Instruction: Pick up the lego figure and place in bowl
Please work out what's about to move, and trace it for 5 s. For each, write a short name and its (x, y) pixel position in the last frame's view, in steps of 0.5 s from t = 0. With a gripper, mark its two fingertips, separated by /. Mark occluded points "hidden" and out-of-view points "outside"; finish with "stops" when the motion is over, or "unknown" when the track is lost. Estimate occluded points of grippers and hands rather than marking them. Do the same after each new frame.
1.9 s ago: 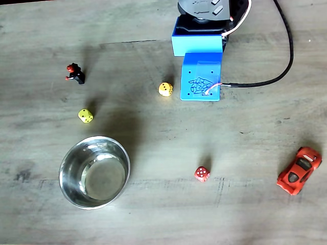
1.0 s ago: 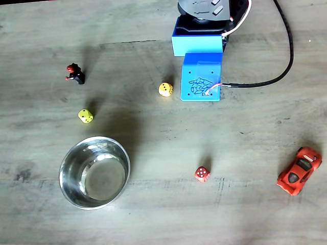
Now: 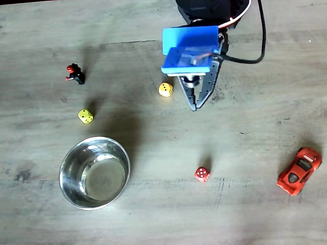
robot gripper: (194, 110)/(198, 108) (157, 106)/(161, 105) (111, 88)/(114, 88) (74, 72)/(77, 72) (69, 64)/(73, 65) (66, 60)/(69, 62) (65, 62)/(68, 64) (69, 62)/(71, 65) (72, 62)/(74, 66) (71, 57)/(69, 65) (69, 52)/(60, 78)

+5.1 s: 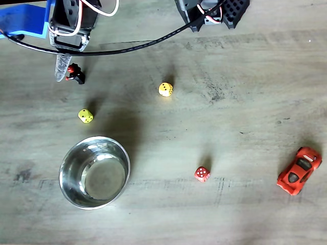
robot gripper: (69, 52)/(58, 81) (75, 58)/(66, 85) (73, 59)/(63, 86) (74, 61)/(66, 89) (77, 62)/(69, 92) (79, 64)/(74, 93) (79, 64)/(74, 93) (79, 65)/(74, 94) (79, 65)/(74, 94) (79, 67)/(75, 96) (79, 69)/(76, 98)

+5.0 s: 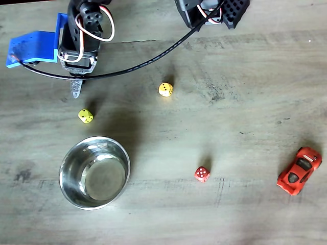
black and red lego figure: (77, 75) (77, 75) (75, 71) (63, 77) (51, 82) (66, 120) (81, 142) (92, 155) (97, 173) (101, 183) (101, 183)
robot gripper: (79, 69)/(76, 98) (79, 69)/(76, 96) (79, 69)/(77, 83) (67, 76)/(65, 90) (56, 83)/(54, 96) (70, 124)/(70, 136) (83, 147)/(85, 159) (84, 151)/(92, 165) (83, 152)/(88, 158) (86, 156)/(90, 158) (126, 134)/(130, 134)

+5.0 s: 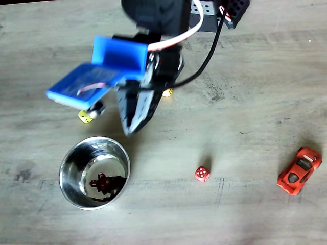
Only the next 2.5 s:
robot gripper: (126, 134)/(130, 134) (160, 90)/(163, 89) (176, 64)/(180, 63) (192, 59)/(196, 59) (200, 61)/(204, 61) (203, 68)/(207, 68)

